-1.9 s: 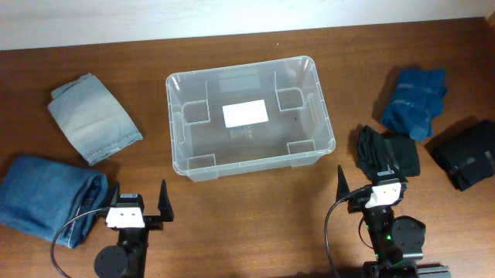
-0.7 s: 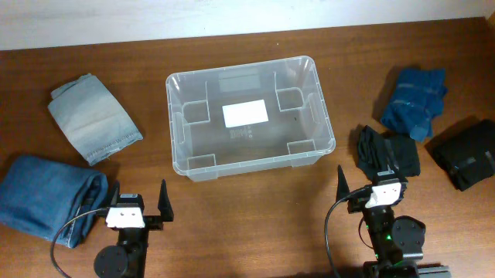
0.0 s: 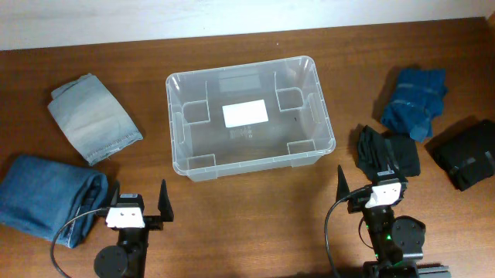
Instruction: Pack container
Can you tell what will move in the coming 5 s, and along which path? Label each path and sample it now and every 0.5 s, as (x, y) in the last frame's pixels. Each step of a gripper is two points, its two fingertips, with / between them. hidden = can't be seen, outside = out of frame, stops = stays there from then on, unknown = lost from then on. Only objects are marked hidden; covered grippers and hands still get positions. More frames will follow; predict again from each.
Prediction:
blue taped clothing bundle: (415, 103) (415, 103) (415, 103) (415, 103) (415, 103) (414, 102) (413, 94) (413, 75) (414, 56) (302, 70) (228, 105)
left gripper: (117, 181)/(163, 179) (117, 181)/(163, 179) (118, 181)/(164, 179) (116, 153)/(155, 153) (117, 140)/(151, 137) (118, 137)/(150, 131) (117, 138)/(149, 132) (116, 139)/(148, 133) (115, 139)/(146, 134) (111, 145)/(141, 140) (111, 145)/(141, 140)
right gripper: (340, 164)/(388, 151) (340, 164)/(388, 151) (338, 164)/(387, 151) (345, 167)/(359, 144) (387, 139)/(388, 114) (422, 112)/(423, 91) (415, 107)/(415, 90) (413, 91)/(413, 77) (411, 76)/(411, 63) (304, 86)/(302, 74) (228, 112)/(225, 100)

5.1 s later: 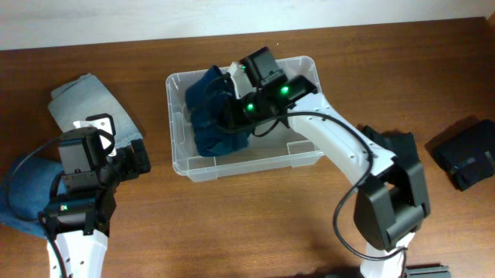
blue taped clothing bundle: (217, 113) (223, 130) stops
small black clothing bundle: (387, 154) (387, 154) (387, 154) (387, 154) (387, 154) (381, 147) (383, 138) (344, 76) (310, 105) (283, 128) (283, 128)
right gripper: (217, 117)/(213, 105) (213, 124)/(209, 102) (301, 138)/(289, 112) (389, 153)/(370, 122) (394, 168)/(396, 139) (386, 158)/(389, 141) (391, 146)/(394, 134) (344, 96)/(345, 83) (319, 103)/(316, 85) (299, 108)/(293, 86) outside

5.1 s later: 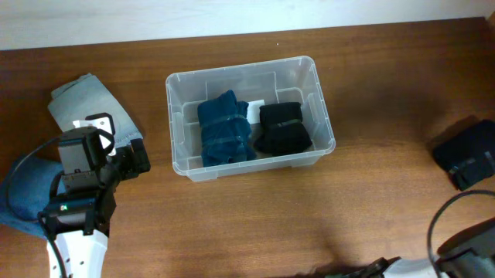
large black clothing bundle: (467, 154) (467, 154) (465, 148) (422, 104) (311, 77) (270, 116) (272, 121) stops
left gripper: (111, 145)/(142, 140) (111, 145)/(142, 140) (111, 145)/(142, 140) (111, 145)/(142, 140) (111, 145)/(142, 140) (111, 145)/(142, 140) (99, 151)/(129, 147) (39, 180)/(67, 186) (43, 201)/(51, 212) (39, 201)/(45, 210) (45, 201)/(49, 208)
right gripper: outside outside (480, 164)/(483, 145) (434, 115)/(438, 102) (317, 87)/(316, 74) (282, 104)/(279, 88) (309, 95)/(306, 66) (349, 97)/(353, 69) (357, 97)/(363, 69) stops

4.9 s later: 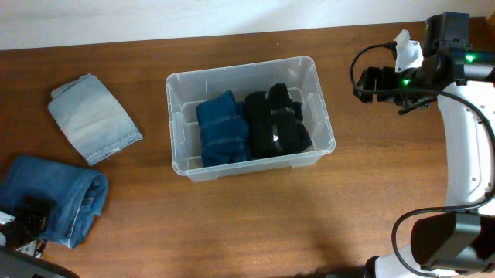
folded dark blue jeans: (50, 199) (53, 194) (55, 188) (65, 181) (114, 99) (209, 80) (272, 104) (274, 111) (271, 112) (272, 114) (279, 116)
left gripper: (45, 201)/(49, 208) (44, 201)/(48, 207) (43, 201)/(47, 206) (53, 189)/(54, 195) (103, 110)/(102, 118) (202, 87)/(199, 95) (266, 103)/(264, 111) (268, 114)/(268, 129) (248, 90)/(247, 114) (266, 101)/(262, 121) (288, 113)/(281, 132)

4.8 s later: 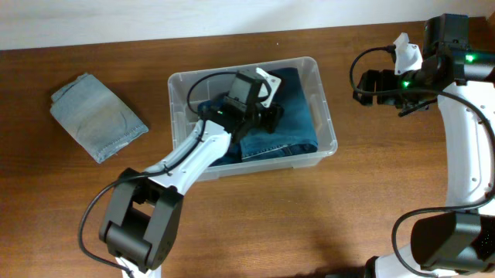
clear plastic bin: (252, 118) (265, 121) stops
folded light blue jeans: (97, 118) (97, 118) (97, 118) (97, 118) (97, 118) (102, 114) (94, 94) (140, 81) (220, 88) (220, 100) (220, 113)
left gripper: (282, 110)/(276, 129) (296, 117)/(288, 136) (124, 66)/(133, 93) (81, 105)/(96, 121) (84, 112)/(96, 122) (90, 121)/(96, 127) (85, 100)/(85, 107) (131, 84)/(128, 92) (207, 90)/(205, 99) (207, 100)/(205, 110) (206, 109)/(206, 121)

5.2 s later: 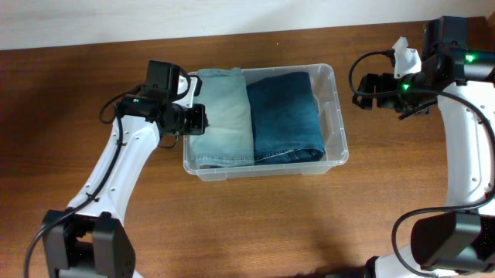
left gripper: (206, 113)/(206, 125) (209, 83)/(210, 110) (210, 65)/(211, 91) (212, 70)/(212, 94) (162, 52)/(167, 82) (111, 85)/(126, 108) (102, 150)/(127, 155) (95, 203)/(128, 193) (97, 206)/(130, 198) (99, 210)/(132, 202) (101, 212)/(134, 205)
right gripper: (356, 104)/(363, 76) (356, 104)/(363, 76) (356, 104)/(363, 76) (355, 103)/(361, 75) (346, 95)/(348, 66) (339, 103)/(345, 77) (348, 146)/(375, 129) (354, 179)/(397, 170) (348, 174)/(393, 163) (341, 169)/(389, 156) (336, 164)/(386, 150)

